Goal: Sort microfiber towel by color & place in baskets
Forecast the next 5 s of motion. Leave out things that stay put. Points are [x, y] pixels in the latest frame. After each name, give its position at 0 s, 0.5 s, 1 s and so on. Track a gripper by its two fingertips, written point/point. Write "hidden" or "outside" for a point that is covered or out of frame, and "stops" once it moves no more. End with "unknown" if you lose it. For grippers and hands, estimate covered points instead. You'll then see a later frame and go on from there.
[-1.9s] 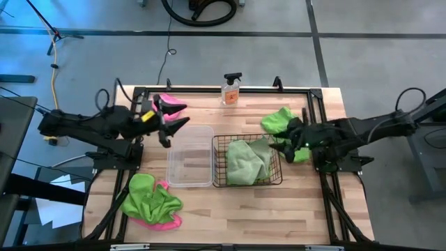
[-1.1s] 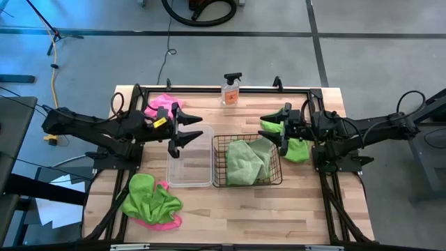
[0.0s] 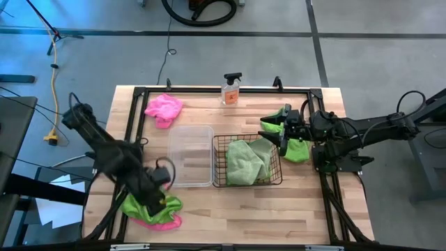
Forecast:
bright green microfiber towel: [150, 201] [150, 201] [150, 201] [149, 204] [148, 207] [154, 194] [172, 141] [187, 116] [218, 99] stops
robot's left gripper: [160, 194]/[164, 204] [144, 209]/[153, 216] [140, 202]/[149, 208] [143, 203]/[149, 208] [143, 206]/[144, 206] [143, 185]/[143, 185] [150, 119]/[150, 119] [183, 105]/[183, 105] [212, 93]/[212, 93] stops
robot's right gripper: [258, 132]/[260, 120] [258, 133]/[260, 121] [258, 133]/[260, 121] [258, 133]/[260, 121] [258, 133]/[260, 121] [258, 133]/[260, 121] [261, 124]/[262, 112] [237, 126]/[240, 111] [213, 118]/[219, 103] [214, 112]/[221, 98] [215, 105]/[224, 91]

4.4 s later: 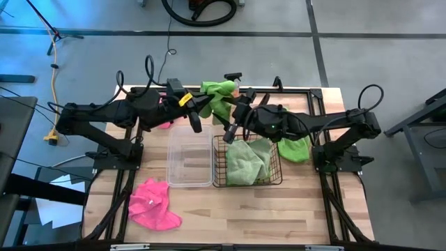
bright green microfiber towel: [218, 100] [220, 98] [219, 105] [221, 110] [232, 114] [263, 127] [260, 141] [251, 153] [244, 161] stops
robot's left gripper: [214, 94]/[214, 94] [214, 93]/[214, 93] [215, 96]/[215, 96] [215, 96]/[217, 99] [193, 92]/[197, 101] [196, 107]/[199, 116] [199, 119]/[198, 129] [196, 115]/[196, 125] stops
robot's right gripper: [213, 112]/[221, 98] [215, 104]/[224, 91] [216, 103]/[220, 96] [217, 105]/[217, 105] [237, 106]/[237, 106] [267, 118]/[267, 118] [262, 138]/[262, 138] [255, 148]/[255, 148] [242, 148]/[242, 148] [246, 163]/[246, 163] [245, 168]/[246, 168]

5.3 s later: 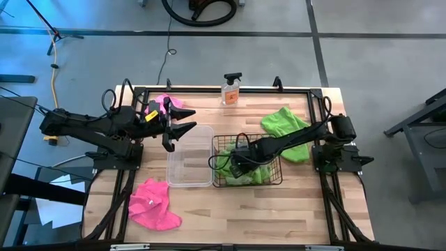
robot's right gripper: [243, 169]/[247, 167] [246, 171]/[253, 165] [259, 161]/[264, 154] [279, 152]/[284, 145] [264, 121]/[265, 113] [261, 115]/[263, 106] [268, 105]/[276, 101] [283, 113]/[291, 110] [287, 126]/[296, 125] [289, 135]/[298, 134] [291, 134]/[296, 134]

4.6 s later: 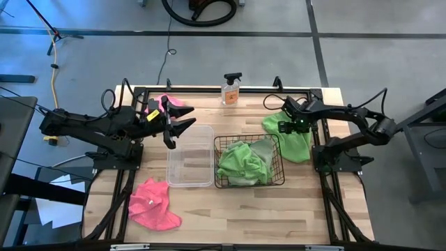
bright green microfiber towel: [288, 134] [289, 133] [289, 133] [289, 114] [289, 94] [285, 83] [265, 110] [252, 129] [248, 138] [246, 147] [248, 158]
robot's right gripper: [289, 135]/[298, 134] [293, 134]/[294, 134] [293, 134]/[293, 134] [290, 125]/[290, 125] [291, 87]/[291, 87] [297, 77]/[297, 77] [269, 90]/[269, 90] [269, 134]/[269, 134] [265, 129]/[265, 129] [249, 138]/[249, 138] [249, 151]/[249, 151]

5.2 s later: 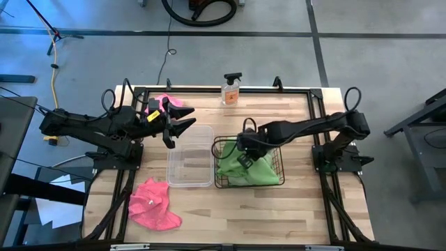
robot's left gripper: [195, 110]/[196, 119] [194, 110]/[196, 119] [194, 109]/[196, 119] [194, 109]/[196, 119] [194, 109]/[196, 118] [194, 109]/[196, 118] [193, 106]/[195, 115] [192, 104]/[195, 112] [159, 87]/[167, 89] [156, 99]/[164, 101] [158, 108]/[166, 110]
robot's right gripper: [251, 155]/[251, 155] [252, 162]/[252, 162] [248, 162]/[252, 158] [248, 154]/[252, 146] [263, 128]/[268, 119] [263, 120]/[263, 112] [254, 125]/[254, 115] stops

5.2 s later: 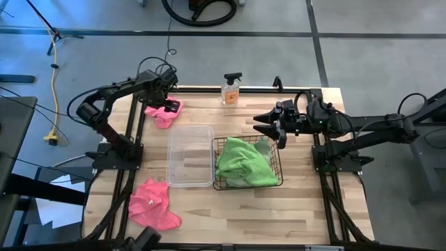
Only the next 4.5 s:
pink microfiber towel: [164, 110] [164, 110] [164, 111] [165, 110] [166, 95] [168, 76] [171, 82] [179, 108] [186, 125] [197, 151]
robot's left gripper: [158, 109]/[166, 112] [160, 113]/[168, 115] [161, 116]/[169, 119] [164, 117]/[165, 117] [165, 102]/[165, 102] [164, 75]/[164, 75] [170, 87]/[170, 87] [177, 113]/[177, 114] [183, 130]/[183, 130] [190, 154]/[190, 154]

